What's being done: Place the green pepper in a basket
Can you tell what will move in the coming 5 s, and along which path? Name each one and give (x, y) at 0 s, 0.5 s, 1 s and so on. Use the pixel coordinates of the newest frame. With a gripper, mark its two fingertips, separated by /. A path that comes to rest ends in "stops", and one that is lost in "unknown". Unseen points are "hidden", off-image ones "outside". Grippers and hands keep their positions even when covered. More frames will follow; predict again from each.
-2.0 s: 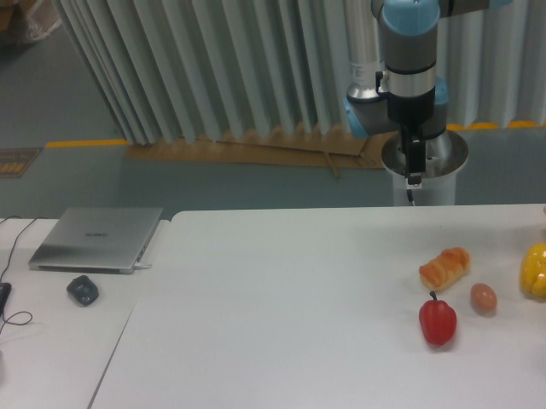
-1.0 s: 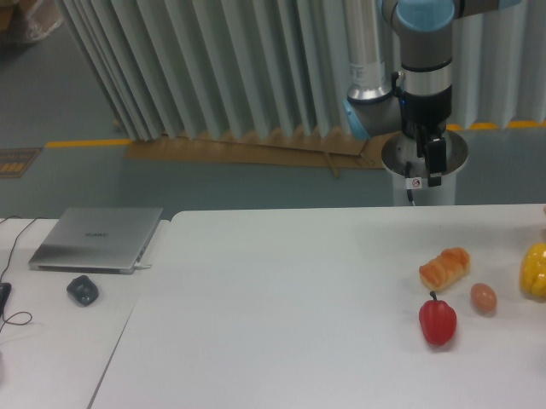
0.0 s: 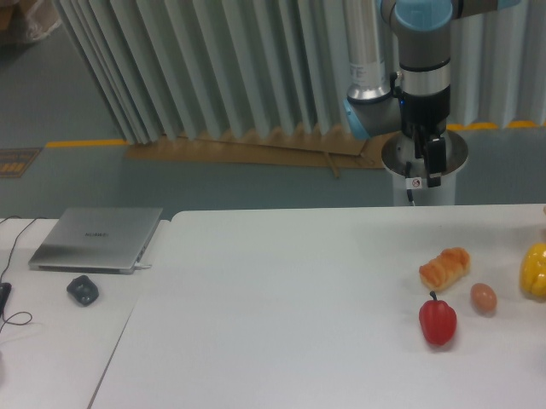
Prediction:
gripper: (432, 186)/(422, 159) (439, 191)/(419, 166) (442, 194)/(421, 170) (452, 207)/(423, 186) (491, 216)/(462, 193) (507, 253)/(501, 217) (531, 277)/(534, 238) outside (543, 320)/(531, 279) outside/(538, 275) outside

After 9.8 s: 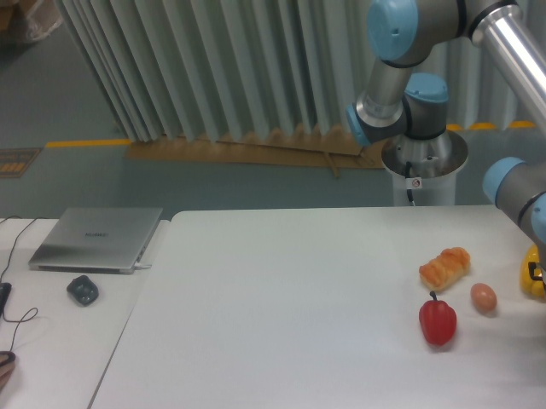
gripper: outside outside outside outside outside outside outside outside outside outside (542, 309)/(526, 269)

